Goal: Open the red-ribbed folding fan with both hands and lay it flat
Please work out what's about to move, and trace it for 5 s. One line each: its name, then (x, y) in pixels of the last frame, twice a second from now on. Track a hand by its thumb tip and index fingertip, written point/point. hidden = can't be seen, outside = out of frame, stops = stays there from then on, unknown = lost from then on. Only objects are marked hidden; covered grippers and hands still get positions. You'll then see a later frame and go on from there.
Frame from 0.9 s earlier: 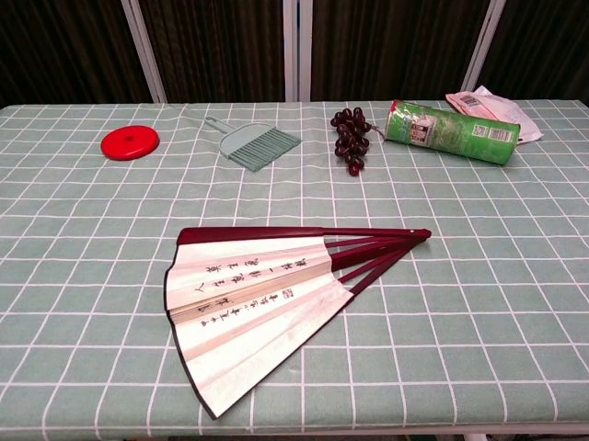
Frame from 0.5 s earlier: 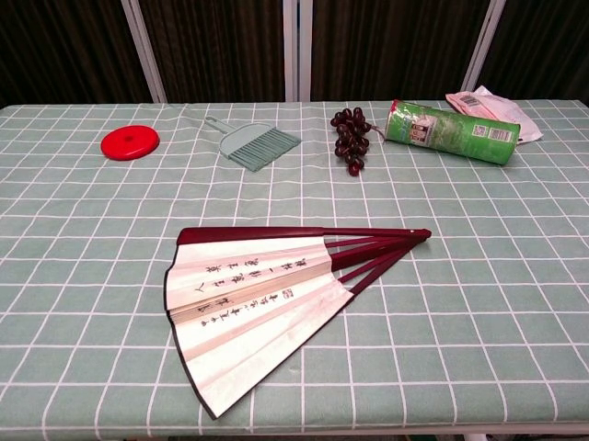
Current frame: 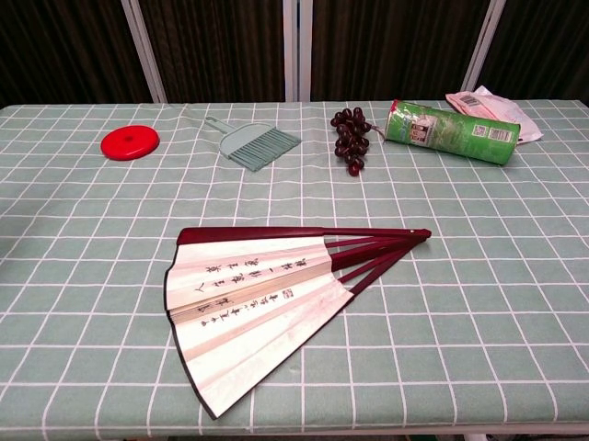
red-ribbed folding fan: (263, 294) (263, 294) (263, 294) (263, 294) (263, 294) (260, 282) (221, 209) (149, 95) (154, 69) (166, 64) (182, 84)
left robot hand: outside (144, 174)/(184, 141) (233, 215)/(268, 187) (259, 236)/(290, 209) (276, 248)/(298, 226) (287, 236)/(296, 216) (248, 155)/(249, 131) (179, 35)/(175, 7) outside outside (146, 11)/(127, 0)
right robot hand: outside outside outside outside outside outside outside (553, 195)/(502, 171) (378, 153)/(342, 140) (275, 117)/(281, 106) (303, 79)/(309, 73)

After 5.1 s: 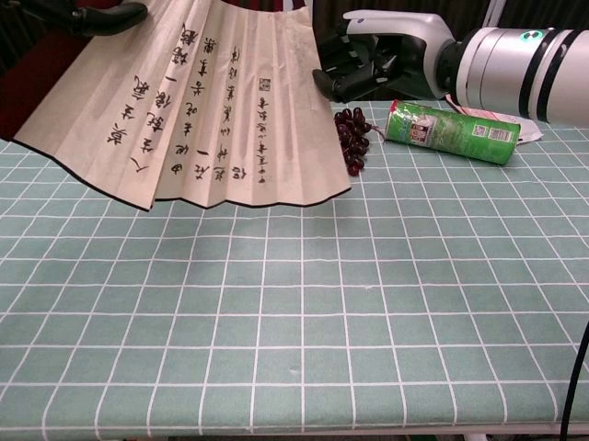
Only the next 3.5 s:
red-ribbed folding fan: (186, 89) (237, 85) (263, 87) (261, 102) (258, 128) (247, 168) (257, 208) (267, 217)
left robot hand: (146, 11)/(127, 0) (119, 38)/(99, 14) (110, 73)/(96, 49) (107, 112)/(105, 91) (96, 155)/(99, 139) (86, 211)/(131, 165) (93, 248)/(172, 177) (116, 258)/(183, 159)
right robot hand: (314, 72)/(318, 66) (392, 38)/(382, 28) (441, 19)/(423, 13) (432, 47)/(412, 33) (420, 85)/(399, 72) (422, 132)/(397, 117) (446, 222)/(389, 151) (489, 215)/(432, 116)

